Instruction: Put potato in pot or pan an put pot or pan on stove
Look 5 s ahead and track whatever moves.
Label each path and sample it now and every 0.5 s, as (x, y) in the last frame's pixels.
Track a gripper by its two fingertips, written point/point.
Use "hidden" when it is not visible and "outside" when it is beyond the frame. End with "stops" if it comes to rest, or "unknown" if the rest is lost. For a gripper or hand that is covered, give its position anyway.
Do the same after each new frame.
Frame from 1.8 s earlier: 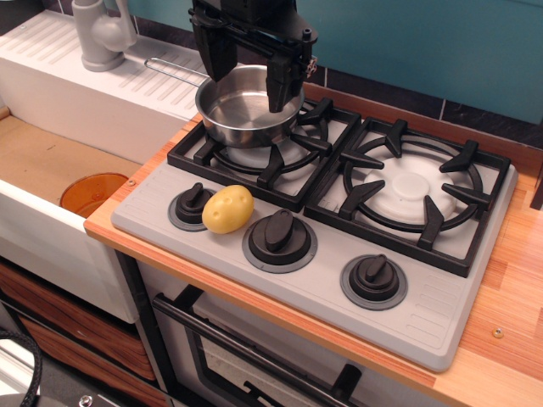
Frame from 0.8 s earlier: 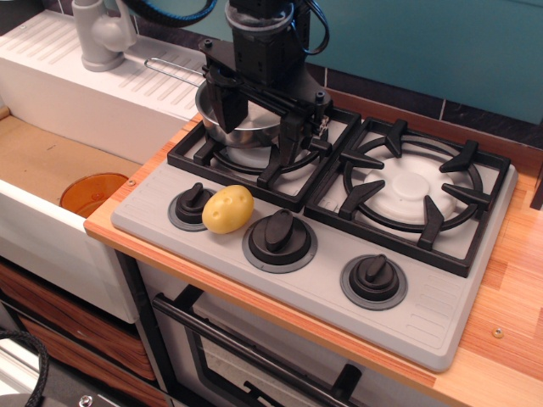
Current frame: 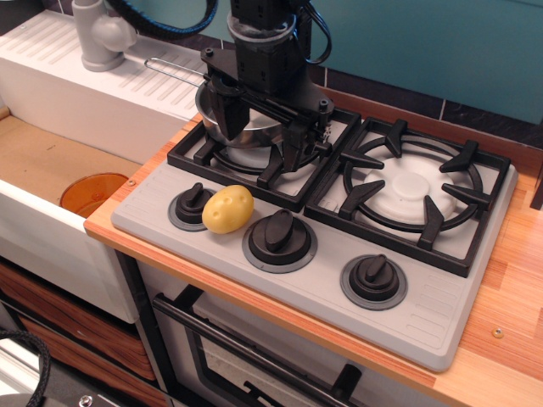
yellow potato: (227, 209) (227, 209) (227, 209) (227, 209) (227, 209) (227, 209) (226, 209) (222, 218) (232, 191) (238, 118) (234, 71)
black robot gripper: (231, 139)/(289, 171) (234, 144)/(294, 176) (237, 156)/(296, 190) (226, 168)/(282, 203) (211, 173)/(264, 207) (205, 186)/(255, 220) (206, 193)/(252, 225) (206, 205)/(246, 234) (216, 183)/(258, 208) (223, 108)/(265, 134) (219, 60)/(258, 85)

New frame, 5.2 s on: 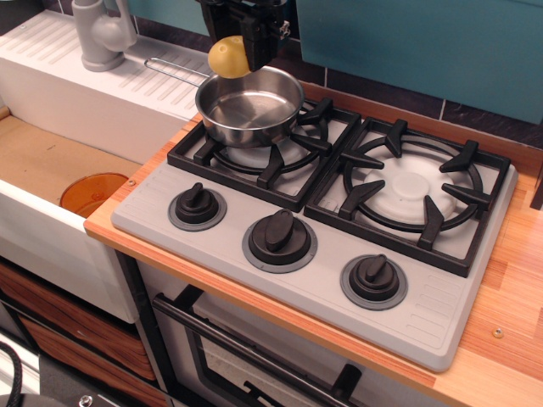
yellow potato: (232, 57) (235, 89) (251, 95) (244, 101) (227, 112) (224, 113) (224, 113) (224, 113) (224, 113) (224, 113) (244, 112)
black robot gripper: (217, 47)/(255, 70) (220, 80)/(258, 103) (234, 96)/(279, 119) (226, 77)/(275, 101) (234, 65)/(288, 91) (245, 69)/(300, 96) (260, 81)/(317, 112) (259, 89)/(315, 120) (263, 107)/(316, 137) (267, 122)/(320, 158) (273, 134)/(306, 158)

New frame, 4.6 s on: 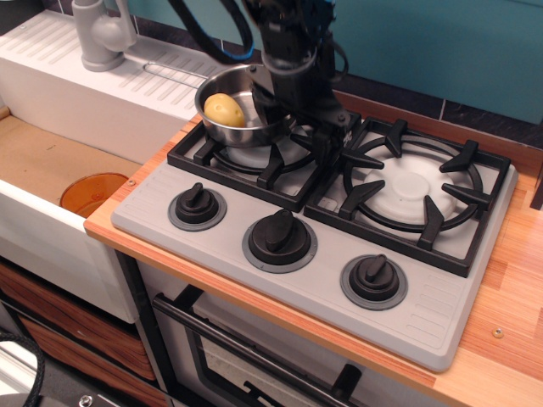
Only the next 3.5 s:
yellow potato: (224, 113) (248, 112) (253, 114) (245, 97) (304, 29) (360, 23) (380, 75) (402, 118)
steel pot with wire handle: (247, 105) (245, 112) (246, 115) (257, 98) (301, 43) (361, 38) (383, 94) (405, 137)
black robot gripper: (267, 125)/(321, 163) (275, 136)/(302, 157) (283, 141)/(295, 151) (297, 121)/(310, 131) (347, 64)/(361, 73) (408, 59)/(423, 69) (431, 118)/(445, 128) (451, 168)/(464, 179)

